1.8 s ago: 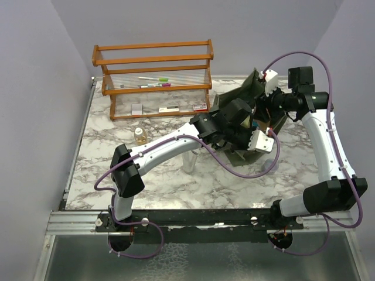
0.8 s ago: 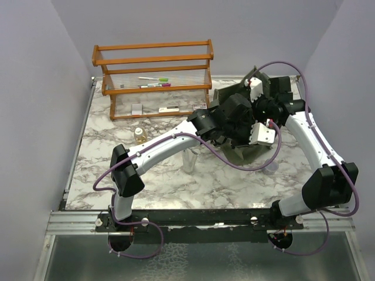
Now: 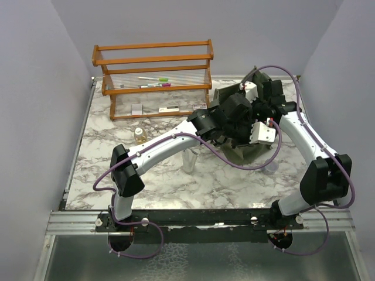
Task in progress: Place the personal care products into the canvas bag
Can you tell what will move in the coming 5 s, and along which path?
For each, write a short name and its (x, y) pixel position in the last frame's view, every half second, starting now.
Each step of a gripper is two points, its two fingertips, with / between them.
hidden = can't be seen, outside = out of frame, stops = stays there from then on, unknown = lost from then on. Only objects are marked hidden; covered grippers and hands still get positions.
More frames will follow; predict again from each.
robot's right gripper: (239, 123)/(247, 116) (239, 125)/(247, 119) (239, 125)/(247, 119) (238, 125)/(247, 119) (238, 125)/(246, 119) (238, 125)/(246, 119) (237, 124)/(246, 116) (235, 121)/(247, 112) (234, 120)/(248, 109) (234, 119)/(248, 108) (234, 115)/(250, 103)

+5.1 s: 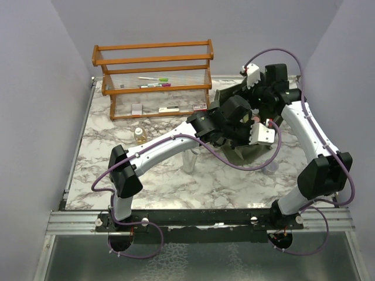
clear bottle of amber liquid: (141, 138) (141, 138) (141, 138) (142, 141) (144, 146) (144, 146) (144, 145) (144, 145) (145, 145) (169, 135) (176, 130)
robot's left gripper: (252, 143)/(252, 145) (252, 142)/(252, 144) (253, 132)/(253, 139) (250, 119)/(250, 139) (170, 78)/(182, 99) (132, 117)/(148, 129) (135, 124)/(147, 133) (138, 129)/(145, 134) (143, 129)/(148, 133) (168, 119)/(172, 123) (174, 114)/(178, 118)
robot's right gripper: (235, 108)/(251, 96) (238, 94)/(256, 81) (239, 92)/(257, 79) (238, 88)/(256, 74) (229, 81)/(244, 64) (218, 86)/(230, 66) (217, 90)/(227, 71) (217, 91)/(227, 72) (217, 93)/(228, 73) (218, 96)/(229, 77) (219, 98)/(231, 79)

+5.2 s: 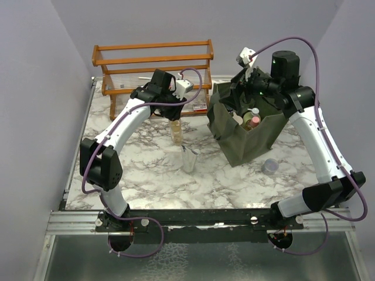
robot's left gripper: (175, 114)/(179, 117) (172, 106)/(185, 116) (132, 79)/(152, 86) (105, 80)/(129, 82) (108, 82)/(132, 84) (110, 82)/(133, 85) (111, 83)/(134, 86) (112, 83)/(135, 87) (113, 83)/(136, 87) (113, 83)/(136, 87) (116, 83)/(138, 87)
robot's right gripper: (219, 100)/(230, 81) (219, 100)/(230, 81) (186, 105)/(195, 84) (165, 123)/(175, 104) (167, 125)/(178, 108) (169, 129)/(180, 112) (175, 129)/(187, 113) (174, 129)/(185, 114) (171, 126)/(180, 112) (172, 125)/(179, 115) (173, 124)/(179, 115)

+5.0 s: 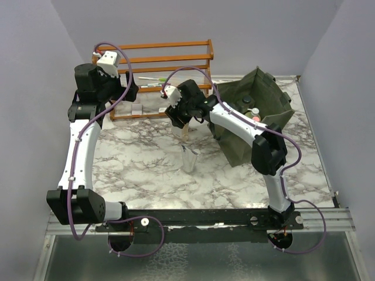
clear bottle of amber liquid: (181, 128) (185, 117) (192, 98) (219, 84) (245, 87) (253, 96) (245, 104) (243, 105) (251, 102) (260, 99) (269, 96)
robot's left gripper: (116, 83)/(138, 87) (118, 80)/(139, 84) (118, 77)/(139, 81) (132, 75)/(152, 81) (172, 73)/(187, 87) (205, 92)/(213, 110) (211, 105)/(216, 113) (213, 109)/(214, 110) (212, 100)/(216, 107) (225, 96)/(230, 114) (253, 120)/(255, 139)
robot's right gripper: (173, 124)/(179, 115) (176, 114)/(182, 104) (186, 95)/(193, 82) (211, 82)/(221, 68) (243, 71)/(255, 60) (247, 85)/(258, 77) (241, 93)/(250, 86) (239, 96)/(248, 89) (249, 79)/(260, 70) (261, 78)/(273, 71) (267, 87)/(279, 81)

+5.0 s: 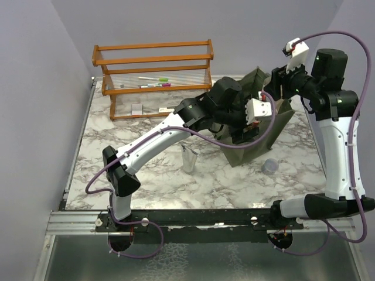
clear bottle of amber liquid: (269, 95) (268, 100) (265, 106) (263, 112) (260, 117) (258, 118) (258, 114) (258, 110) (257, 108) (256, 107) (250, 109)
robot's left gripper: (252, 119)/(254, 138) (257, 132)/(258, 139) (253, 144)/(253, 146) (248, 152)/(248, 154) (242, 155)/(237, 165) (238, 159)/(236, 164) (239, 158)/(238, 162) (242, 157)/(242, 160) (243, 156)/(242, 160) (243, 156)/(243, 159) (244, 152)/(244, 156)
robot's right gripper: (266, 87)/(278, 80) (266, 91)/(277, 84) (264, 98)/(274, 91) (262, 106)/(271, 97) (261, 109)/(269, 99) (259, 113)/(266, 102) (256, 104)/(264, 95) (253, 99)/(262, 91) (252, 96)/(261, 89) (251, 96)/(260, 89) (243, 101)/(250, 93)

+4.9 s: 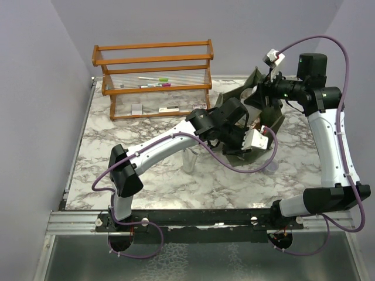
robot's left gripper: (244, 153)/(244, 157) (245, 150)/(244, 153) (245, 149)/(244, 153) (244, 149)/(243, 152) (244, 148)/(244, 151) (245, 147)/(244, 151) (245, 147)/(244, 150) (245, 147)/(244, 150) (245, 147)/(245, 150) (247, 144)/(246, 147) (247, 143)/(247, 146)
robot's right gripper: (245, 100)/(252, 92) (242, 110)/(246, 100) (241, 118)/(243, 109) (240, 127)/(241, 118) (240, 131)/(240, 122) (239, 136)/(239, 127) (241, 139)/(241, 130) (241, 140)/(242, 130) (242, 140)/(243, 129) (243, 139)/(244, 130) (243, 139)/(245, 127)

